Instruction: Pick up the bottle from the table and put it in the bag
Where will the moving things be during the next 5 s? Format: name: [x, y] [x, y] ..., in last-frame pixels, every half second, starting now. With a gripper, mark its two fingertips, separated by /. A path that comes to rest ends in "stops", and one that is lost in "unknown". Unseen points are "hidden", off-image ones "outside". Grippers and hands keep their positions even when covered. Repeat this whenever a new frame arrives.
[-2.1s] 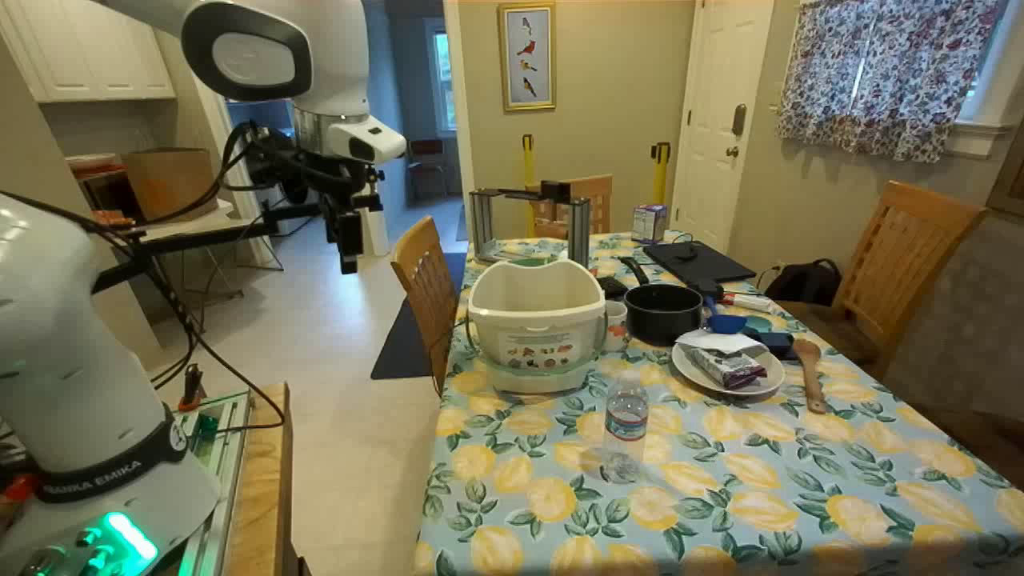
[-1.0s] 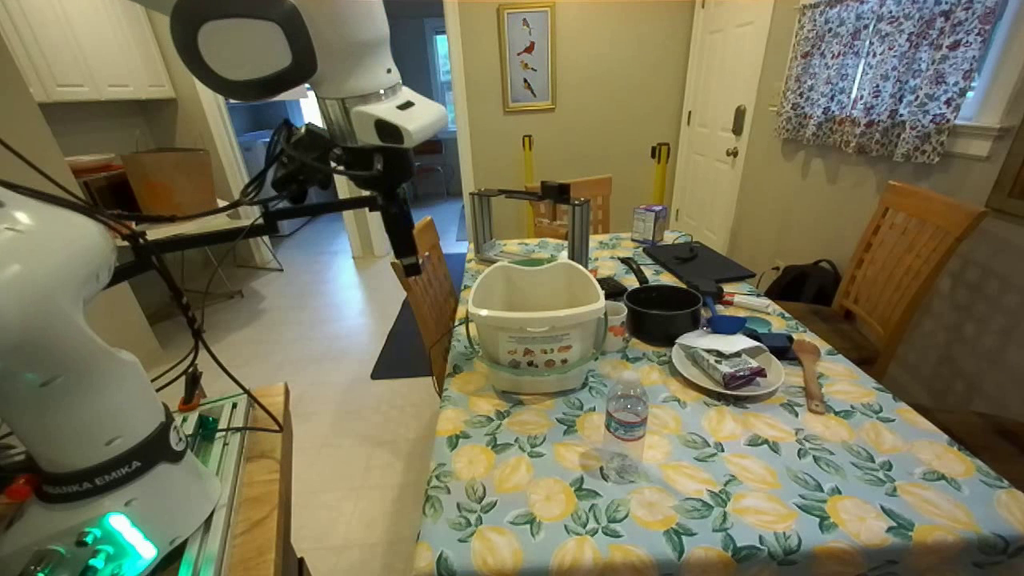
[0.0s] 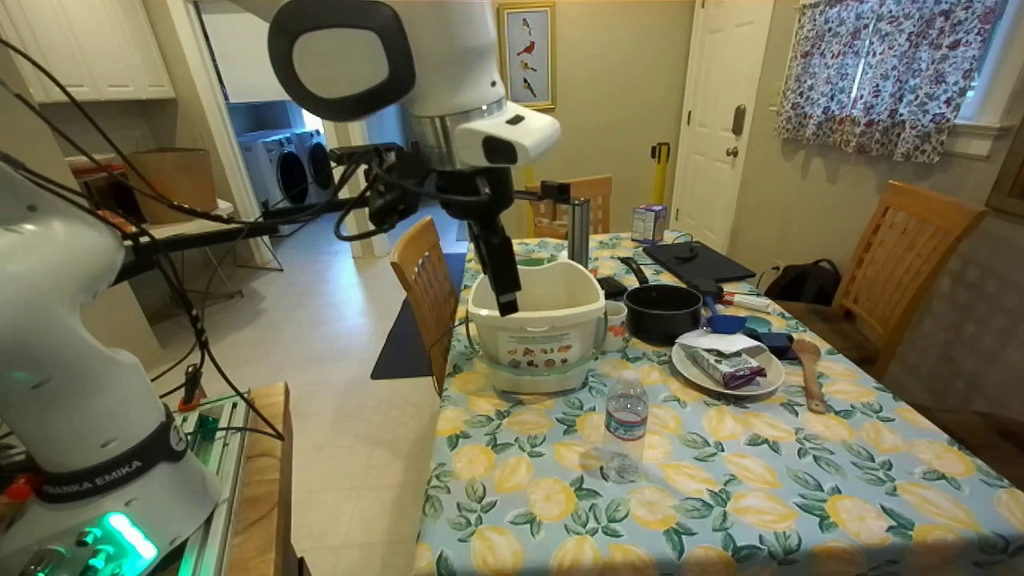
clear plastic water bottle: [626, 429] [626, 429] [626, 429] [626, 429] [626, 429] [626, 429] [631, 431] [640, 434] [648, 441] [656, 449] [656, 453]
gripper: [509, 313]/[493, 276] [549, 307]/[531, 271] [584, 331]/[564, 294] [614, 358]/[589, 321] [625, 379]/[598, 343] [632, 395]/[603, 358] [637, 403]/[608, 368] [641, 399]/[628, 384] [637, 396]/[635, 394] [645, 403]/[625, 381] [651, 403]/[617, 367]

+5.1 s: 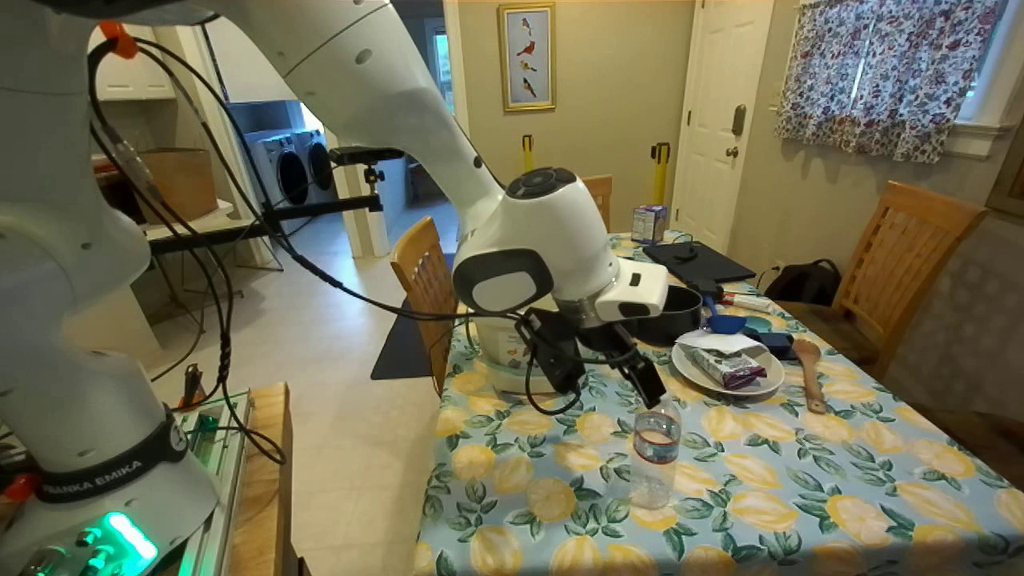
clear plastic water bottle: [656, 453] [655, 454] [654, 454] [655, 454] [664, 452] [694, 448] [725, 453] [750, 458] stops
gripper: [652, 404]/[618, 368] [661, 406]/[628, 368] [664, 406]/[630, 369] [670, 410]/[635, 373] [670, 419]/[646, 394] [665, 405]/[661, 401] [669, 408]/[658, 397] [702, 416]/[675, 388] [721, 421]/[683, 381] [737, 424]/[697, 385] [762, 448]/[716, 410]

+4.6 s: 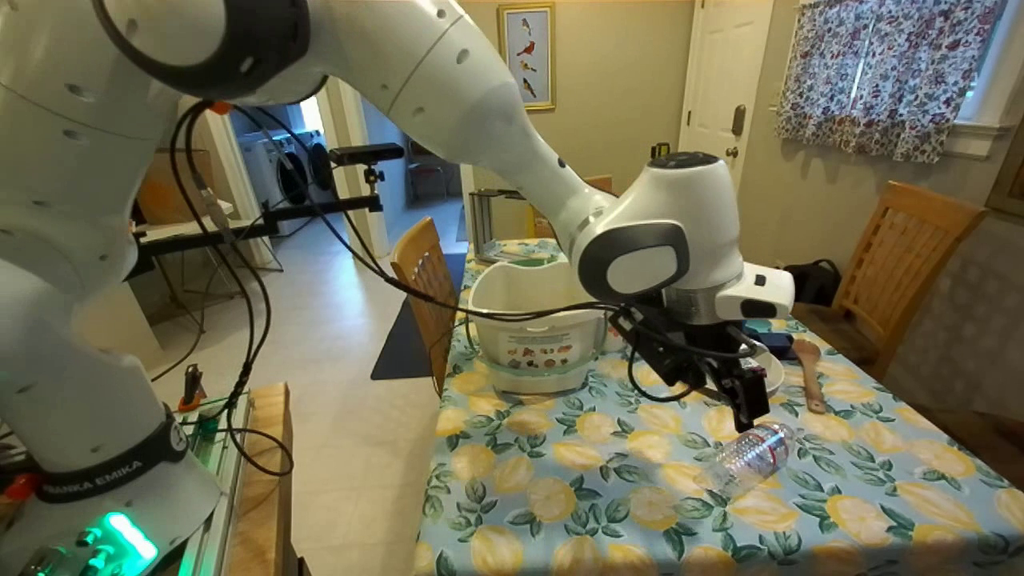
clear plastic water bottle: [750, 458] [750, 458] [754, 458] [758, 460] [763, 456] [766, 437] [769, 418] [742, 380] [699, 342] [640, 316] [598, 302]
gripper: [743, 428]/[701, 389] [764, 455]/[718, 417] [776, 480]/[727, 442] [778, 485]/[730, 447] [768, 478]/[739, 455] [760, 464]/[740, 449] [764, 434]/[745, 421] [751, 401]/[732, 390] [706, 350]/[687, 342] [643, 322]/[625, 316] [602, 297]/[585, 292]

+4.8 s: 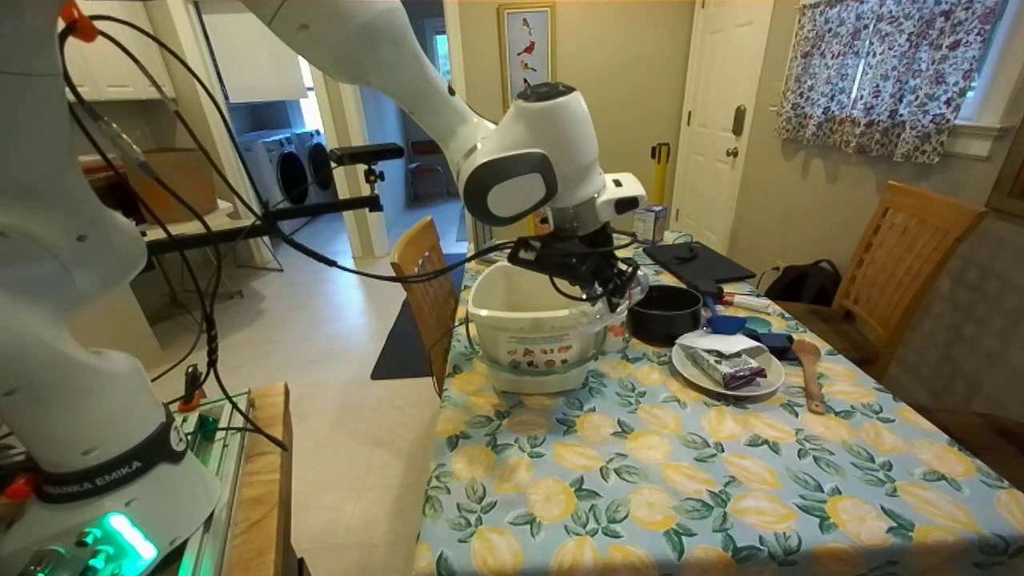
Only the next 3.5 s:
clear plastic water bottle: [608, 306] [582, 297] [556, 288] [539, 285] hidden hidden hidden hidden
gripper: [616, 310]/[598, 305] [584, 280]/[568, 275] [561, 280]/[545, 274] [546, 290]/[527, 279] [555, 279]/[528, 255] [572, 290]/[547, 262] [593, 310]/[567, 281] [592, 310]/[566, 282]

